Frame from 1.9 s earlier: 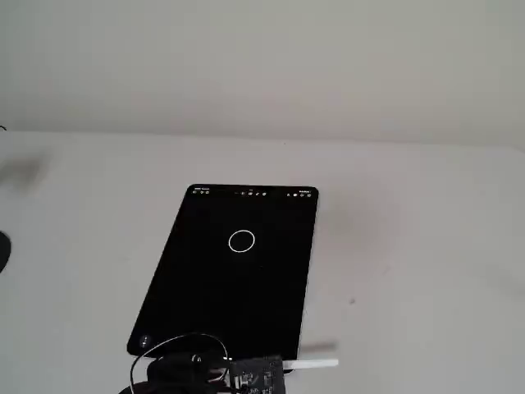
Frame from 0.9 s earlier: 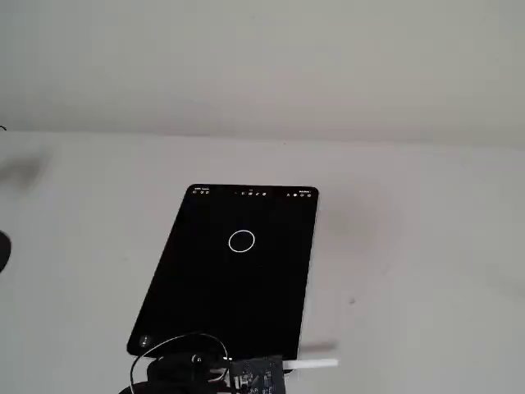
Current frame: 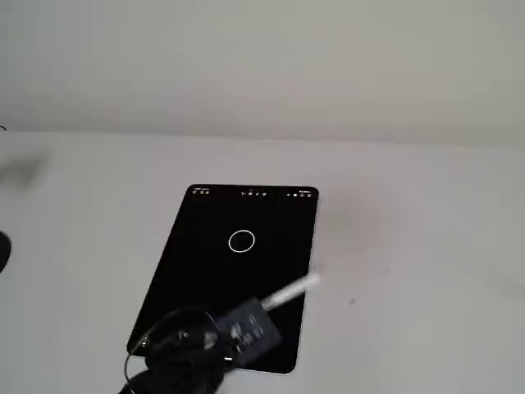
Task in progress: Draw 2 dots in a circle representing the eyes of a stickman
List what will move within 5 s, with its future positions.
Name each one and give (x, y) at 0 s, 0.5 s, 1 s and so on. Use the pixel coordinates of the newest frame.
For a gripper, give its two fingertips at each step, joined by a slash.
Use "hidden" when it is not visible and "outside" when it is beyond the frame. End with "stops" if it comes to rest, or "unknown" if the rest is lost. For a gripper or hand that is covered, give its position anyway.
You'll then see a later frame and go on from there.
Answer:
white stylus: (258, 309) (246, 247) (239, 202) (237, 196) (236, 191) (235, 190) (234, 190) (235, 189) (241, 185) (248, 180) (248, 180)
black robot gripper: (212, 328)/(216, 336) (217, 274)/(224, 280) (221, 234)/(230, 237) (226, 229)/(235, 231) (231, 225)/(241, 225) (232, 224)/(242, 224) (231, 224)/(241, 224) (232, 224)/(242, 224) (237, 220)/(247, 220) (241, 216)/(251, 217) (242, 216)/(252, 217)

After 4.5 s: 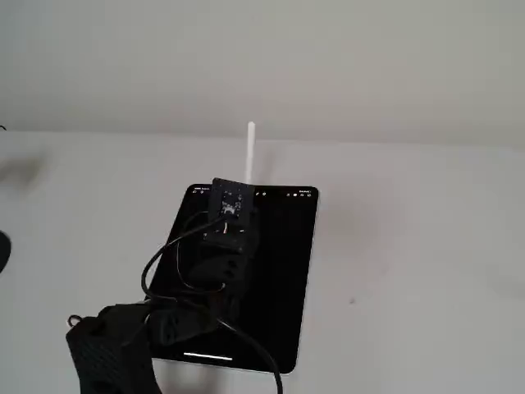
white stylus: (248, 180) (248, 180) (246, 186) (245, 189) (245, 189) (246, 190) (256, 189) (272, 176) (262, 184) (256, 190) (261, 184)
black robot gripper: (241, 216)/(251, 217) (242, 216)/(252, 217) (241, 222)/(251, 222) (241, 224)/(251, 225) (241, 224)/(251, 225) (242, 225)/(252, 225) (245, 223)/(255, 225) (251, 209)/(260, 213) (250, 219)/(259, 221) (249, 224)/(259, 226) (244, 212)/(252, 215)

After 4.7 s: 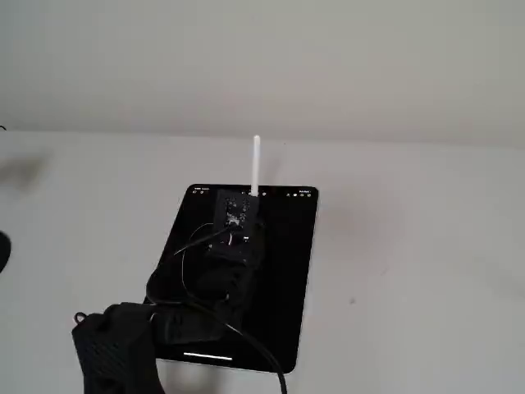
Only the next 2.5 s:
white stylus: (254, 191) (266, 180) (278, 169) (273, 221) (259, 315) (266, 370)
black robot gripper: (249, 226)/(258, 227) (241, 202)/(247, 207) (233, 179)/(237, 188) (220, 222)/(222, 232) (205, 309)/(205, 319) (212, 358)/(212, 367)

